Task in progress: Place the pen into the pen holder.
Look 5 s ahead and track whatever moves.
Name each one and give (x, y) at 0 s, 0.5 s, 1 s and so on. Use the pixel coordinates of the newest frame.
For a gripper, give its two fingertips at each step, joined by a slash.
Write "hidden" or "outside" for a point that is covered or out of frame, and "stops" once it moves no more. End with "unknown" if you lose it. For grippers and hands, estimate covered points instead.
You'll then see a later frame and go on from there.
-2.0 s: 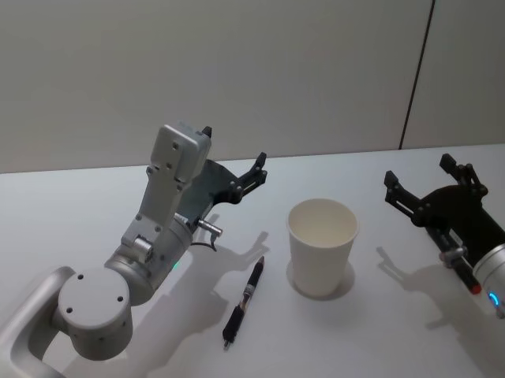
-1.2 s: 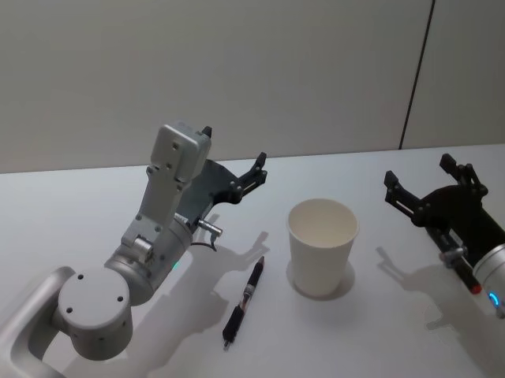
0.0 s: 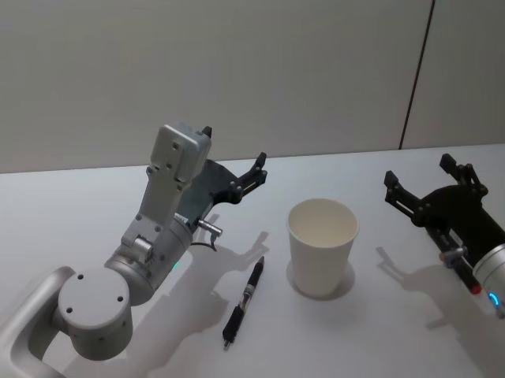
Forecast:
robot's right gripper: (388, 175)/(442, 158) (388, 175)/(442, 158) (392, 178)/(445, 161) (399, 187)/(450, 170) (405, 192)/(455, 177) (406, 206)/(455, 192) (410, 213)/(459, 199) (408, 223)/(456, 211) (404, 232)/(451, 220) (405, 233)/(446, 223) (407, 233)/(444, 225)

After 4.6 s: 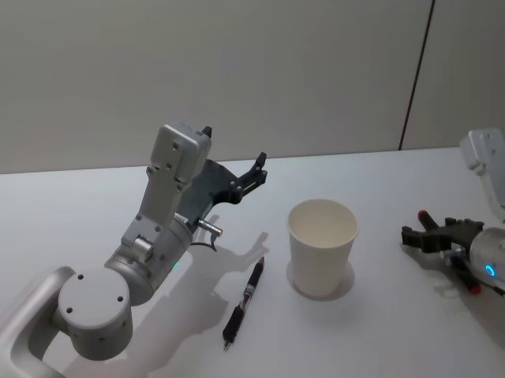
black marker with red ends: (450, 251) (450, 251) (450, 251) (450, 251) (450, 251) (449, 253) (449, 254) (442, 248) (432, 239) (421, 229) (393, 176)
robot's right gripper: (406, 232)/(446, 223) (408, 233)/(443, 225) (410, 233)/(441, 226) (412, 233)/(439, 227) (415, 232)/(437, 227) (418, 232)/(435, 228) (420, 232)/(433, 229) (422, 232)/(432, 229) (419, 230)/(429, 227) (396, 199)/(406, 196) (366, 142)/(376, 139)

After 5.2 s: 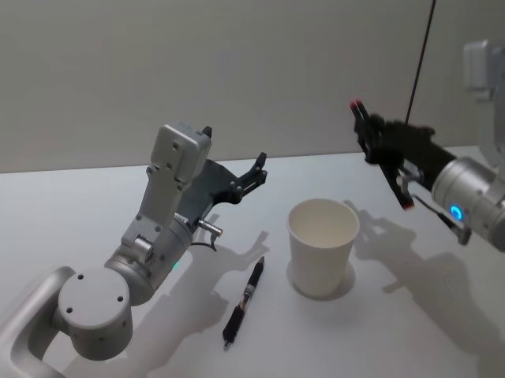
black marker with red ends: (382, 155) (361, 88) (358, 82) (364, 115) (353, 137) (340, 146) (327, 150) (313, 163) (307, 181) (312, 197) (319, 212)
robot's right gripper: (358, 115)/(368, 113) (340, 38)/(350, 36) (335, 21)/(345, 19) (346, 76)/(355, 73) (331, 101)/(342, 97) (324, 106)/(335, 102) (309, 112)/(320, 108) (293, 127)/(303, 123) (284, 147)/(293, 143) (301, 156)/(310, 152) (304, 160)/(321, 152)

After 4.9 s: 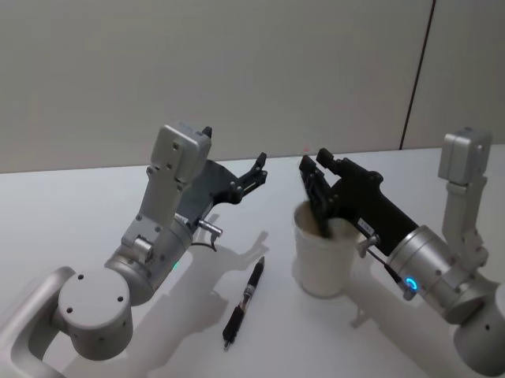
black marker with red ends: (318, 209) (324, 224) (327, 229) stops
robot's left gripper: (209, 133)/(260, 158) (209, 133)/(260, 158) (209, 133)/(260, 158) (209, 133)/(260, 158) (209, 133)/(260, 158) (209, 133)/(260, 158) (209, 133)/(260, 158) (210, 147)/(259, 174) (213, 185)/(260, 212) (230, 223)/(277, 251) (234, 243)/(281, 271)
robot's right gripper: (305, 159)/(318, 153) (297, 164)/(330, 149) (298, 159)/(344, 139) (369, 111)/(424, 89) (390, 121)/(446, 101) (388, 173)/(442, 156) stops

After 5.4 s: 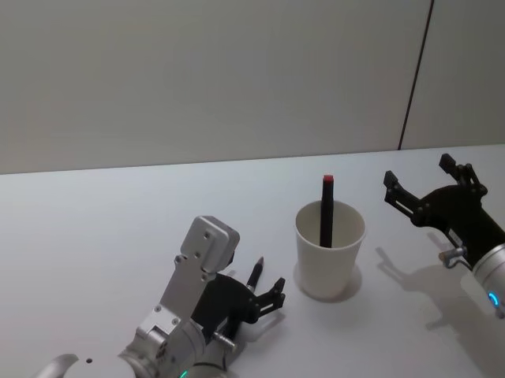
robot's left gripper: (232, 257)/(279, 285) (227, 268)/(274, 296) (223, 274)/(270, 302) (220, 275)/(267, 303) (219, 274)/(267, 300) (218, 274)/(266, 299) (221, 276)/(268, 302) (223, 276)/(271, 303) (223, 279)/(271, 303) (223, 281)/(271, 304) (233, 285)/(260, 298)

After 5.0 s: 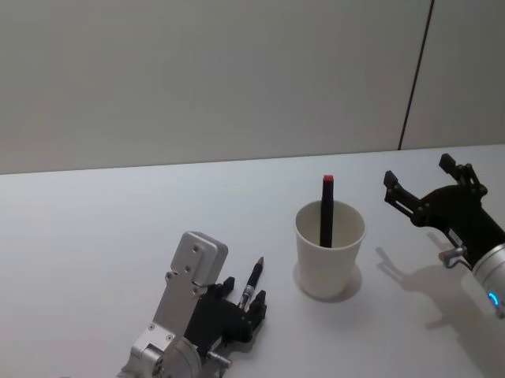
black ballpoint pen: (244, 303) (240, 302) (237, 299) (227, 282) (213, 240) (204, 194) (210, 149) (213, 125) (213, 123) (214, 120) (214, 118)
robot's left gripper: (233, 285)/(260, 298) (242, 291)/(249, 295) (242, 292)/(249, 295) (231, 274)/(238, 277) (212, 237)/(219, 240) (205, 186)/(213, 188) (211, 135)/(219, 138) (213, 120)/(221, 122) (213, 115)/(222, 117) stops
robot's right gripper: (388, 175)/(442, 158) (388, 175)/(442, 158) (388, 175)/(442, 158) (388, 175)/(442, 158) (388, 175)/(442, 158) (388, 175)/(442, 158) (388, 173)/(442, 156) (384, 152)/(436, 138) (380, 131)/(430, 121) (371, 144)/(422, 132) (366, 139)/(416, 128)

